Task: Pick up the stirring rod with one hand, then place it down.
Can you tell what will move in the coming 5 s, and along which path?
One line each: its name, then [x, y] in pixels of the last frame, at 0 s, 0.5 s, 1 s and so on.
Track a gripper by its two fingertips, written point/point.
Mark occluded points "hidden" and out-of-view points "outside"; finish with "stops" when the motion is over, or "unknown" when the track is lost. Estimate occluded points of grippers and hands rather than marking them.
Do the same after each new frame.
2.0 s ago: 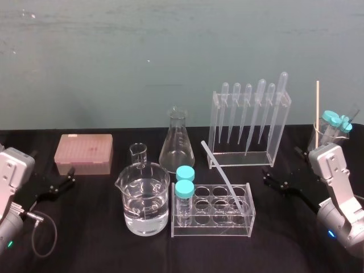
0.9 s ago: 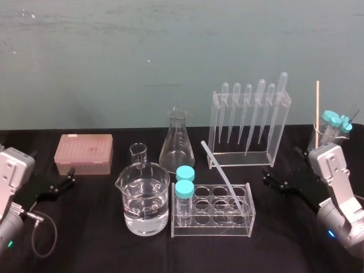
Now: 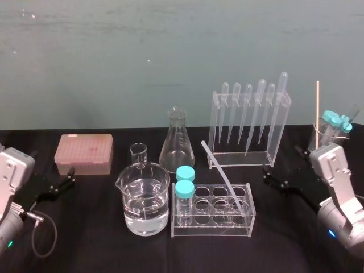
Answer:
translucent white stirring rod: [224, 178] [224, 178] [224, 178] [224, 178] [223, 178] [221, 178] [222, 177] [222, 177] [232, 157] [242, 137] [248, 124]
robot's right gripper: [264, 166]/[294, 150] [256, 124]/[292, 102] [208, 139]/[236, 117] [195, 162]/[219, 143] [196, 165]/[219, 146] [197, 162]/[217, 147] [203, 158]/[212, 151] [208, 156]/[210, 154] [218, 122]/[220, 121] [243, 91]/[246, 89] [243, 100]/[245, 99]

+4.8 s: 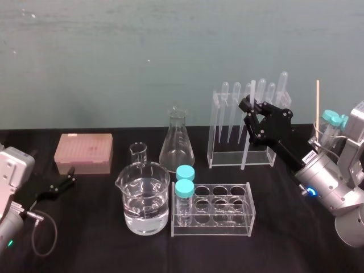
translucent white stirring rod: [248, 125] [248, 123] [249, 123] [249, 123] [249, 123] [249, 123] [249, 123] [248, 125] [246, 130] [245, 136] [239, 149]
robot's right gripper: [243, 101]/[245, 99] [243, 99]/[245, 98] [243, 99]/[245, 97] [243, 99]/[245, 97] [243, 99]/[245, 97] [243, 99]/[245, 97] [243, 99]/[245, 97] [243, 99]/[245, 97] [243, 99]/[245, 97] [237, 111]/[239, 110] [230, 125]/[232, 123]

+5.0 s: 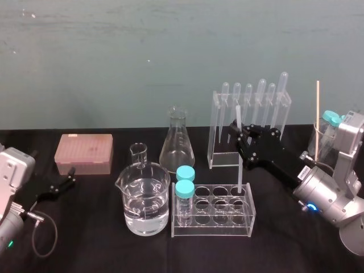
translucent white stirring rod: [239, 149] [230, 168] [226, 172] [223, 176] stops
robot's right gripper: [230, 125]/[232, 123] [218, 146]/[220, 144] [215, 152]/[217, 150] [213, 153]/[218, 147] [207, 157]/[222, 141] [224, 118]/[250, 97] [257, 140]/[285, 125] [255, 150]/[283, 136] stops

